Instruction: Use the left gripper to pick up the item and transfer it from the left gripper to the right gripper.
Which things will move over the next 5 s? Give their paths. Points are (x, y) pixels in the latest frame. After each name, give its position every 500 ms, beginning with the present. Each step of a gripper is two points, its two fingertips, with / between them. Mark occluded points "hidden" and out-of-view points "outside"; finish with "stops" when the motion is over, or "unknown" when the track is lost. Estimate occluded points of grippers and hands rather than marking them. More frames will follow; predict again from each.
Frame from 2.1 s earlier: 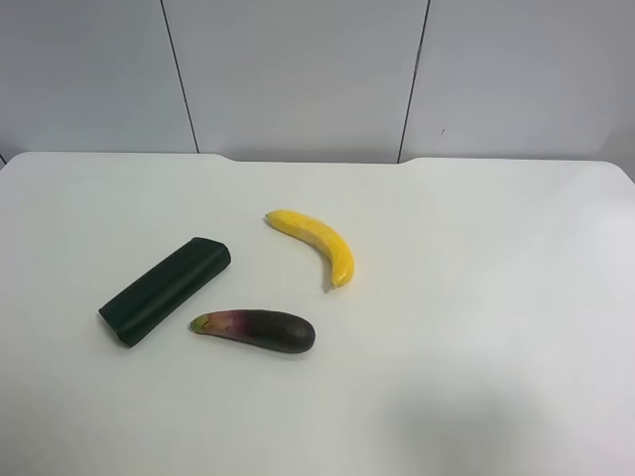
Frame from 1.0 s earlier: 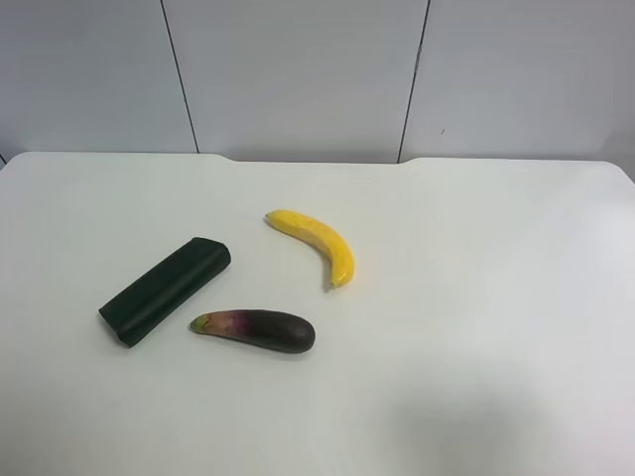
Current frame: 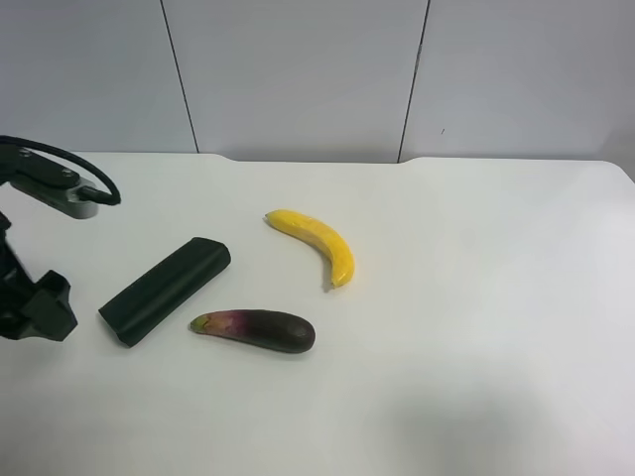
black glasses case: (166, 290) (166, 290) (166, 290) (166, 290) (166, 290) (167, 290) (159, 244) (147, 203) (228, 236) (302, 263) (341, 254)
left gripper: (65, 338)/(20, 334) (115, 323)/(79, 315) (144, 320)/(110, 306) (165, 323)/(129, 305) (173, 334)/(137, 311) (159, 323)/(137, 307) (148, 275)/(124, 254) (128, 234)/(107, 208) (201, 271)/(181, 235) (262, 298)/(244, 254) (295, 289)/(277, 241)

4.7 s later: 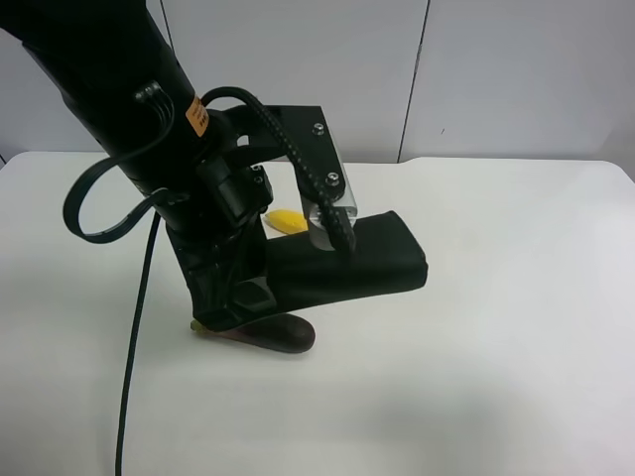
black glasses case: (320, 268) (353, 246) (386, 224) (418, 202) (426, 202) (428, 204) stops
left gripper: (275, 302)/(258, 256) (306, 282)/(287, 233) (337, 261)/(317, 211) (368, 240)/(346, 188) (386, 241)/(361, 179) (392, 253)/(363, 156) (363, 248)/(334, 134) (214, 290)/(191, 168) (59, 393)/(38, 263) outside outside
right gripper: outside outside outside (429, 127)/(468, 218) (430, 160)/(457, 211) (436, 176)/(451, 203) stops

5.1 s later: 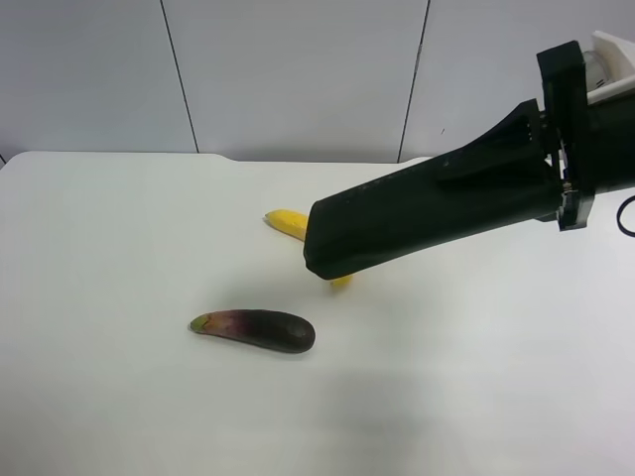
black glasses case: (429, 207) (443, 227) (470, 249) (474, 259) (454, 268) (451, 282) (449, 294) (439, 307) stops
right gripper: (437, 180)/(452, 207) (448, 202)/(464, 226) (471, 227)/(486, 247) (475, 237)/(490, 251) (450, 246)/(469, 259) (441, 251)/(468, 266) (426, 241)/(482, 256) (436, 219)/(490, 227) (488, 160)/(555, 161) (604, 120)/(632, 122) outside

